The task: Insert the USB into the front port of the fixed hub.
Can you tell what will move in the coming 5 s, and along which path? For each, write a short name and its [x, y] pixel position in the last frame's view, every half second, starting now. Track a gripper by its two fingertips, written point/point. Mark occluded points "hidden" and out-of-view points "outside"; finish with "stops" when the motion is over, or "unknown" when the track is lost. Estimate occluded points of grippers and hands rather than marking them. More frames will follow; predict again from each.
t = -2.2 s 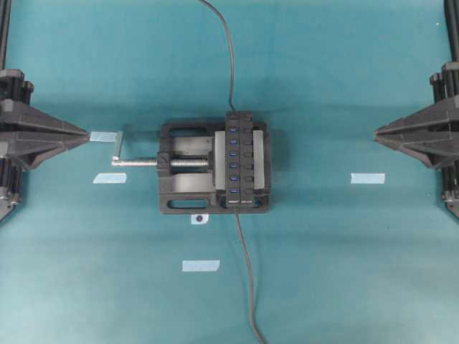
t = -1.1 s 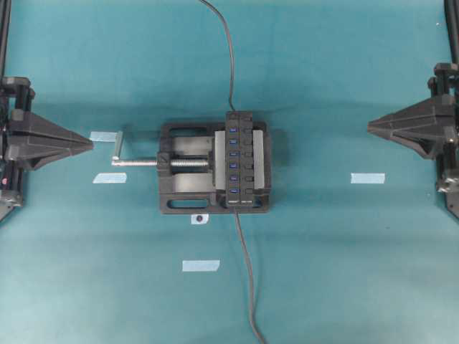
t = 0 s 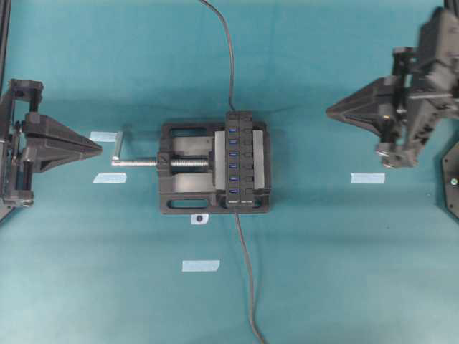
robot's right gripper: [331, 113]/[331, 113] [308, 109]/[308, 109] [284, 111]/[284, 111] [263, 113]/[263, 113] [253, 114]/[253, 114] [243, 112]/[244, 110] [240, 135]/[248, 94] [238, 133]/[246, 96] [229, 127]/[238, 91] [228, 127]/[236, 91] [229, 120]/[235, 98]

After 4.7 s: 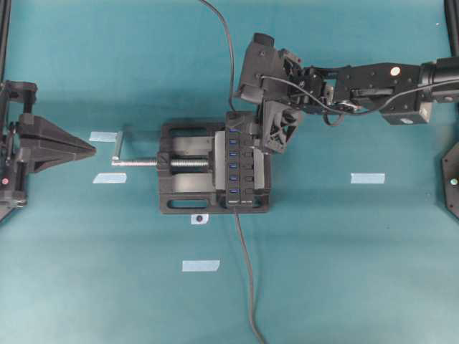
black USB plug with cable: [233, 115] [233, 114] [233, 114] [230, 116] [229, 120] [230, 128] [232, 139] [233, 149] [235, 164] [234, 177] [232, 186]
robot's right gripper: [228, 126]/[236, 92] [229, 115]/[232, 103] [230, 117]/[231, 112] [229, 116]/[230, 111] [227, 122]/[228, 117] [226, 127]/[227, 122] [228, 141]/[229, 136] [229, 148]/[230, 143] [232, 162]/[232, 157] [231, 177]/[231, 172] [227, 186]/[228, 181]

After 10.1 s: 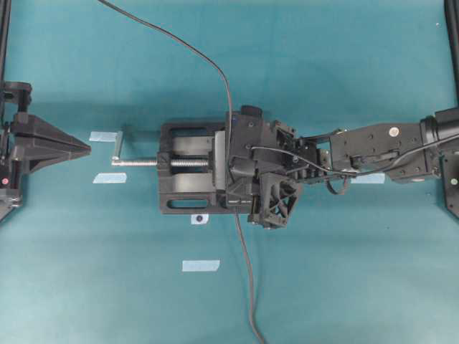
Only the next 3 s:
robot's right gripper: [233, 189]/[234, 184] [233, 191]/[234, 186] [233, 193]/[234, 188] [233, 193]/[234, 188] [233, 202]/[235, 186] [228, 216]/[234, 179] [229, 216]/[235, 178]

